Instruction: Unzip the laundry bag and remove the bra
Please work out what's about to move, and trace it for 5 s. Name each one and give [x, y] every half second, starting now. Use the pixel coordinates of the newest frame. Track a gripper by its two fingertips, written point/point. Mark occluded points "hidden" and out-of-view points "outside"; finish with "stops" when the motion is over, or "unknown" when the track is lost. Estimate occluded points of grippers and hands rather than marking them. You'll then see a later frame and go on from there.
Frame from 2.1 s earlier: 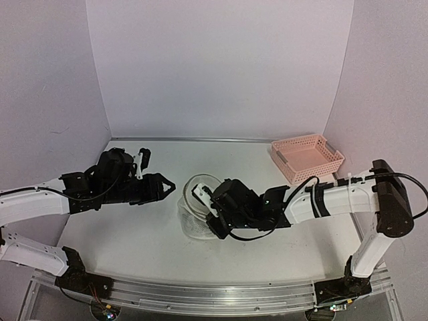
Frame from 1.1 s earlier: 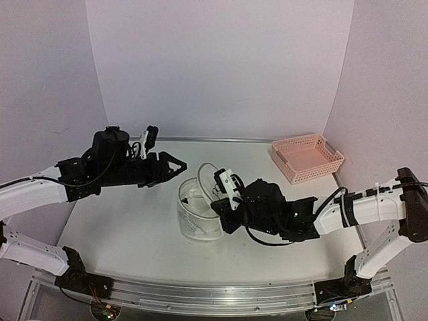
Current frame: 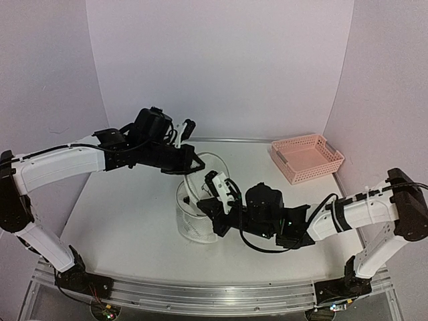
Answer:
white mesh laundry bag: [201, 199] [194, 195] [188, 190] [197, 204] [201, 210] [204, 215] [210, 217] [213, 221] stops
robot's left gripper: [203, 166]/[203, 166] [184, 155]/[184, 155] [180, 146]/[180, 146] [211, 176]/[211, 176] [230, 180]/[234, 183] [230, 181]/[238, 187] [216, 176]/[231, 185] [190, 171]/[206, 179] [168, 165]/[186, 171] [153, 152]/[174, 155] [142, 144]/[164, 147]
robot's right gripper: [198, 204]/[199, 204] [181, 205]/[192, 194] [205, 199]/[223, 189] [230, 203]/[253, 198] [241, 209]/[264, 209] [233, 215]/[254, 217] [251, 226]/[270, 230] [268, 228]/[287, 232] [271, 203]/[296, 204] [265, 164]/[292, 164] [271, 128]/[294, 136]

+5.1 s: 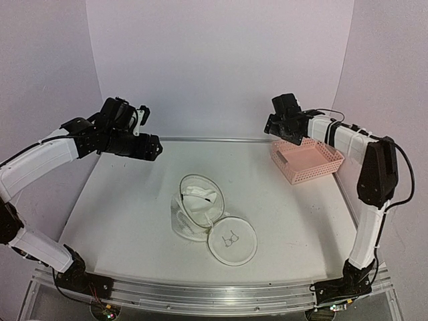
pink plastic basket: [307, 159] [307, 159] [307, 159] [307, 159] [305, 159] [304, 158] [295, 160] [277, 165] [260, 173] [253, 178] [253, 179]
robot's left gripper: [139, 147]/[161, 150] [139, 153]/[160, 156] [139, 156]/[160, 159] stops
robot's right gripper: [273, 127]/[294, 136] [279, 132]/[292, 142] [281, 137]/[291, 147] [282, 139]/[289, 148] [282, 144]/[283, 146] [283, 150]/[284, 152] [274, 156]/[276, 157] [260, 167]/[262, 168] [245, 182]/[246, 182] [241, 191]/[245, 190] [239, 180]/[253, 175]

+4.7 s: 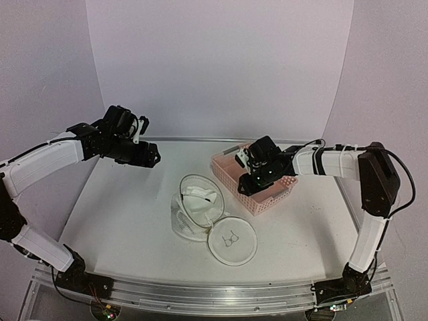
robot's left gripper: [138, 157]/[159, 159] [139, 157]/[160, 159] [142, 155]/[162, 156] [162, 164]/[177, 165] [172, 179]/[185, 179] [180, 188]/[186, 188] [183, 189]/[183, 189] [184, 186]/[184, 186] [184, 185]/[184, 185] stops
robot's right gripper: [239, 191]/[248, 188] [241, 170]/[258, 166] [229, 168]/[246, 166] [207, 187]/[220, 184] [206, 192]/[219, 189] [204, 195]/[217, 192] [202, 198]/[214, 195] [200, 194]/[212, 191] [197, 198]/[211, 194] [200, 201]/[202, 201] [203, 201]/[203, 201]

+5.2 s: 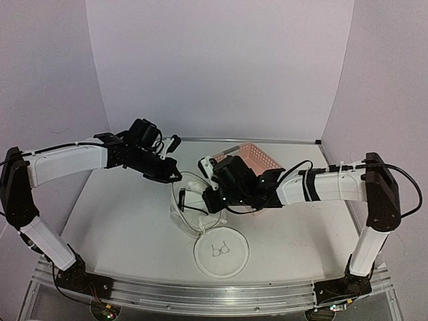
robot's right gripper: [204, 197]/[205, 197] [207, 203]/[210, 202] [196, 203]/[207, 197] [195, 206]/[205, 199] [197, 206]/[201, 203] [199, 207]/[204, 204] [196, 201]/[205, 194] [194, 201]/[204, 194] [196, 205]/[200, 201] [200, 201]/[200, 201] [207, 183]/[207, 183]

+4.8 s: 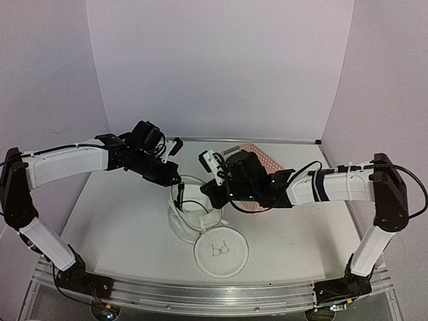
white mesh laundry bag: [208, 227] [217, 222] [222, 215] stops
white bra with black straps: [194, 202] [204, 190] [217, 175] [231, 161] [243, 156] [239, 175] [236, 186] stops
robot's left gripper: [179, 181]/[180, 181] [182, 181]/[182, 181] [196, 180]/[196, 180] [198, 180]/[198, 180] [197, 180]/[197, 180] [196, 182]/[196, 182] [199, 184]/[199, 184] stops
robot's right gripper: [203, 189]/[203, 189] [217, 171]/[217, 170] [236, 144]/[237, 144] [259, 118]/[259, 118] [289, 114]/[290, 114] [278, 146]/[278, 146] [267, 161]/[277, 160] [246, 153]/[258, 150] [226, 173]/[234, 164] [218, 189]/[224, 178] [216, 187]/[220, 179]

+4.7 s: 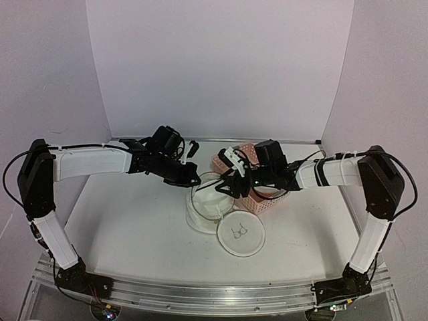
white bra with black straps: [237, 187] [237, 185] [236, 183] [242, 173] [253, 160] [258, 165] [260, 170] [256, 177] stops
robot's right gripper: [216, 189]/[222, 178] [217, 184]/[218, 181] [221, 173]/[222, 173] [236, 155]/[236, 154] [262, 129]/[262, 129] [272, 144]/[273, 144] [274, 156]/[275, 156] [270, 171]/[272, 172] [274, 161]/[282, 166] [253, 163]/[262, 164] [216, 184]/[224, 182]

